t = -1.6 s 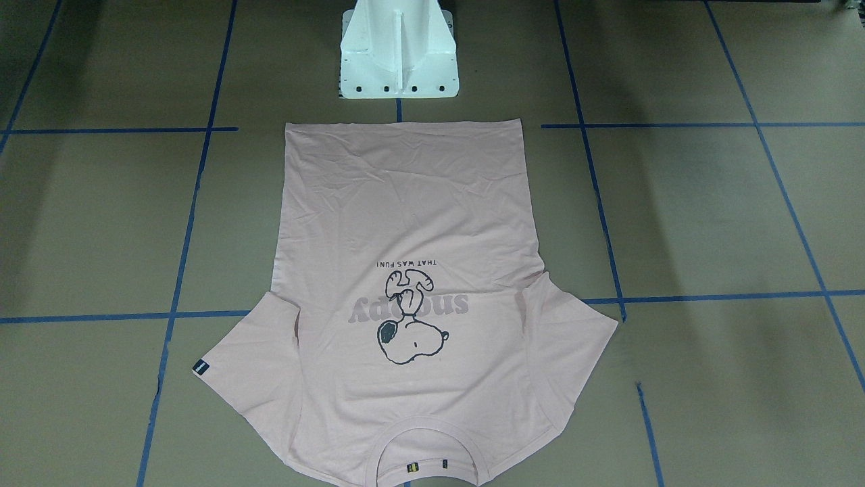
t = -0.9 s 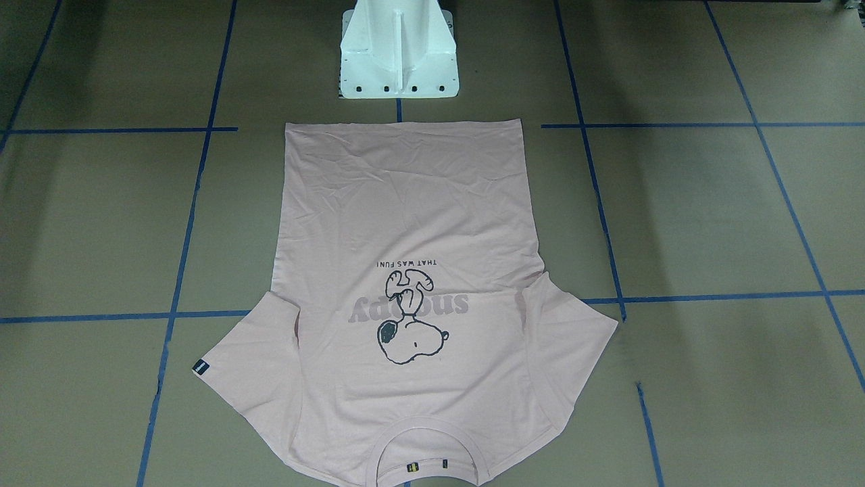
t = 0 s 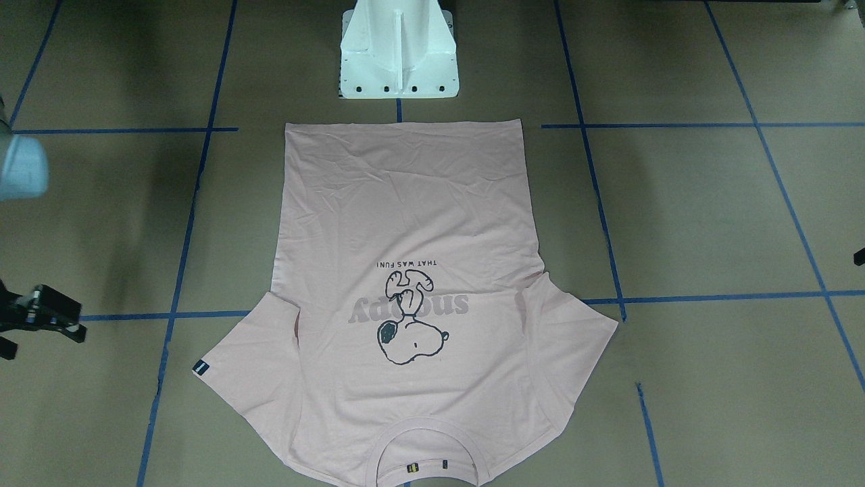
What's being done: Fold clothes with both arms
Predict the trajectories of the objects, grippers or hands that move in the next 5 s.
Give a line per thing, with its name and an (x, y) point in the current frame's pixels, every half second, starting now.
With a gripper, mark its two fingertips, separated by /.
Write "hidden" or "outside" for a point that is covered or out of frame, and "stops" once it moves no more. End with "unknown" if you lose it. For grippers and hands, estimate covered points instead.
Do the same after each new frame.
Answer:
robot's left gripper: outside/(856, 262) (834, 325)/(778, 301) (812, 329)/(757, 309) stops
robot's right gripper: (79, 339)/(13, 356) (215, 361)/(158, 369) (225, 371)/(170, 378) (230, 368)/(179, 375) (227, 368)/(189, 374) (228, 372)/(196, 376) (228, 374)/(200, 378) (221, 376)/(217, 376) (252, 375)/(251, 375) (344, 361)/(343, 361) (370, 367)/(367, 367)

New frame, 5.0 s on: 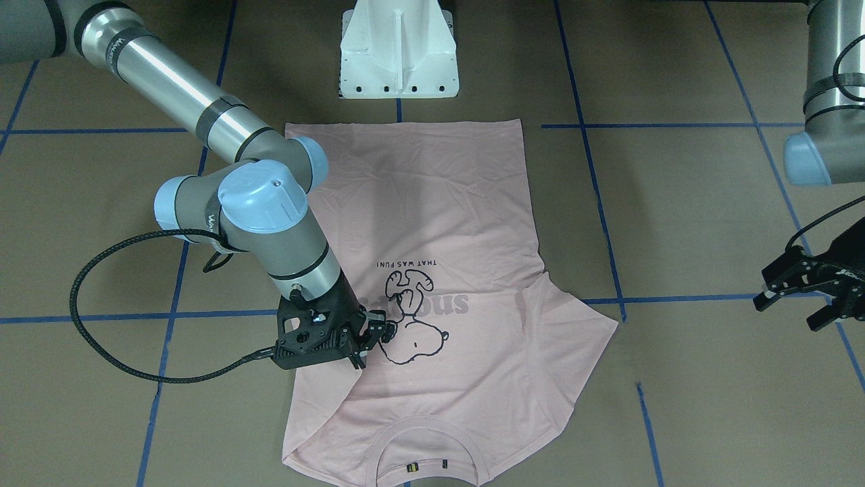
robot's left gripper: (808, 327)/(757, 307) (790, 331)/(739, 314) (688, 330)/(638, 326) (632, 318)/(587, 321) (631, 320)/(589, 325) (622, 323)/(592, 326) (609, 325)/(600, 326) (586, 321)/(585, 321) (524, 322)/(523, 322) (486, 340)/(485, 340) (473, 345)/(473, 345)
robot's right gripper: (371, 366)/(366, 367) (393, 347)/(348, 354) (344, 311)/(288, 311) (273, 298)/(214, 301) stops

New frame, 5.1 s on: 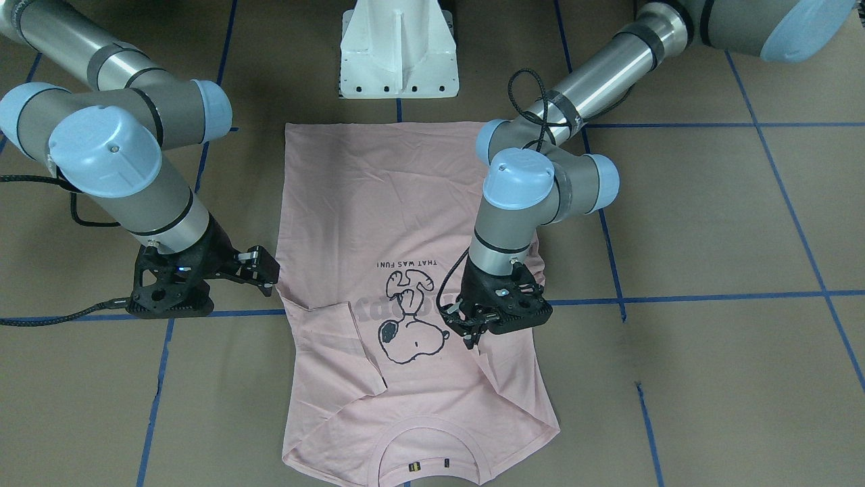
robot's left gripper: (470, 346)/(469, 346) (474, 345)/(447, 349) (476, 328)/(429, 335) (504, 278)/(457, 282) (536, 235)/(488, 236) (541, 230)/(493, 231) (539, 230)/(491, 231) (538, 230)/(490, 231) (536, 230)/(489, 231) (536, 230)/(488, 231) (550, 205)/(506, 209)
robot's right gripper: (269, 293)/(211, 297) (270, 293)/(212, 296) (275, 277)/(219, 280) (278, 209)/(228, 209) (307, 151)/(263, 147) (309, 139)/(268, 135) (306, 142)/(265, 137) (309, 136)/(270, 131) (302, 135)/(281, 133) (296, 130)/(295, 130) (302, 124)/(301, 124)

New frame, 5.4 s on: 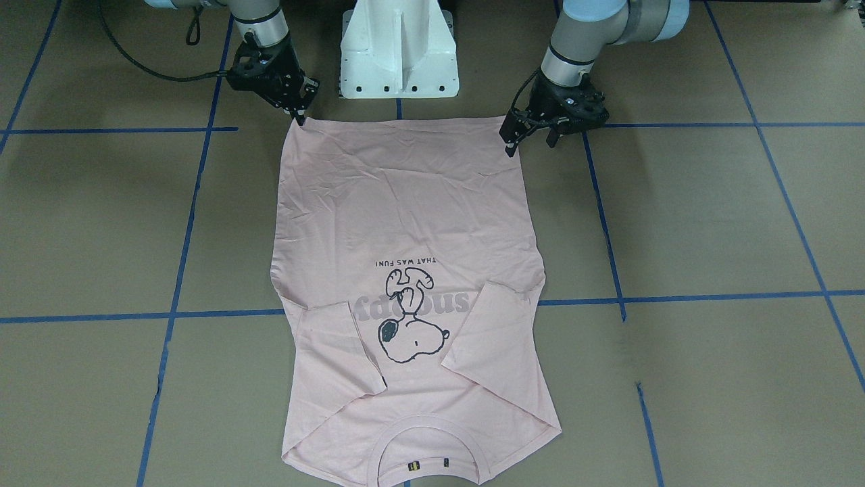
pink Snoopy T-shirt: (409, 303) (409, 303) (409, 303) (409, 303) (409, 301) (409, 298) (409, 294) (404, 259) (399, 224) (398, 227) (400, 256)
robot's left gripper: (547, 147)/(509, 155) (526, 118)/(493, 129) (522, 117)/(491, 128) (524, 121)/(495, 132) (519, 124)/(500, 131) (508, 124)/(507, 124) (508, 99)/(507, 99) (502, 52)/(501, 52) (499, 27)/(498, 27) (508, 91)/(507, 91) (534, 183)/(533, 183)
robot's right gripper: (301, 126)/(301, 126) (301, 128)/(300, 128) (301, 128)/(300, 128) (301, 128)/(300, 128) (301, 127)/(300, 127) (301, 126)/(300, 126) (302, 101)/(302, 101) (291, 44)/(290, 44) (289, 35)/(288, 35) (299, 134)/(298, 134) (273, 239)/(272, 239)

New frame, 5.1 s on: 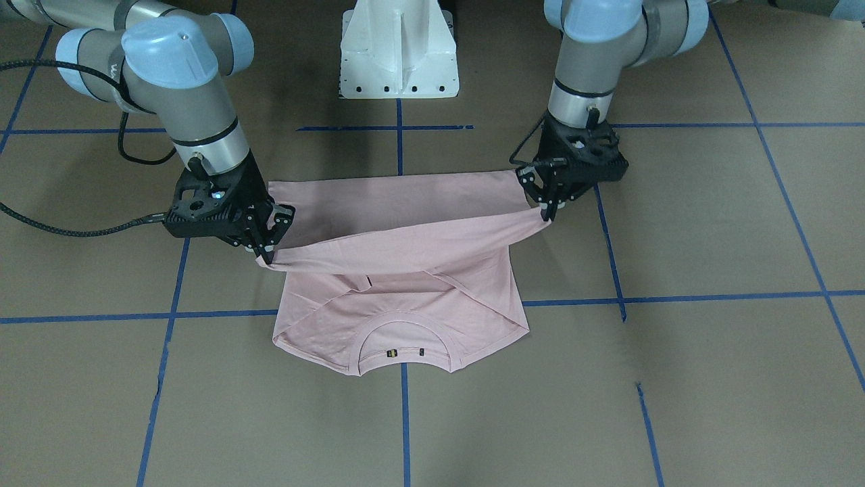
pink Snoopy T-shirt: (400, 265) (408, 276) (408, 279) (408, 280) (408, 281) (408, 281) (408, 281) (408, 281) (408, 281) (393, 265) (367, 238)
robot's left gripper: (545, 215)/(544, 216) (575, 302)/(573, 302) (573, 313)/(572, 313) (563, 313)/(562, 314) (567, 312)/(546, 315) (576, 301)/(527, 306) (563, 283)/(515, 289) (560, 281)/(512, 285) (559, 279)/(511, 284) (559, 279)/(511, 283) (555, 275)/(506, 278)
robot's right gripper: (270, 260)/(269, 260) (269, 313)/(268, 313) (271, 348)/(270, 348) (274, 353)/(273, 353) (288, 349)/(269, 350) (305, 304)/(257, 305) (302, 230)/(257, 229) (306, 210)/(263, 209) (303, 209)/(271, 208) (290, 209)/(287, 209) (272, 180)/(271, 180)

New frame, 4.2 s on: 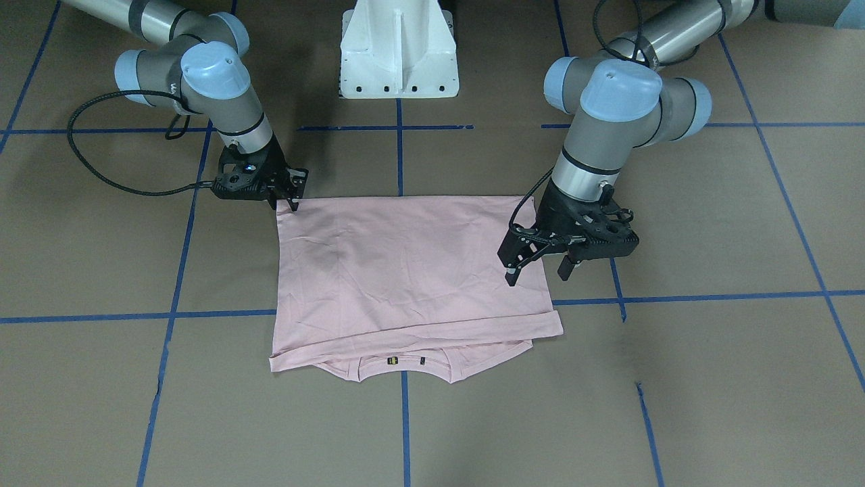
pink Snoopy T-shirt: (408, 281) (382, 254) (356, 227) (338, 198) (331, 181) (331, 181) (331, 181) (331, 181) (331, 182) (330, 183) (342, 198)
robot's left gripper: (560, 279)/(511, 284) (558, 278)/(510, 282) (553, 272)/(503, 274) (545, 263)/(496, 264) (530, 247)/(482, 248) (492, 190)/(453, 203) (480, 161)/(444, 177) (479, 159)/(446, 174) (478, 164)/(454, 175) (467, 172)/(466, 172) (477, 191)/(476, 192)
robot's right gripper: (297, 210)/(277, 209) (287, 207)/(286, 207) (263, 149)/(262, 149) (275, 75)/(273, 75) (295, 84)/(268, 83) (309, 116)/(266, 115) (303, 128)/(259, 127) stops

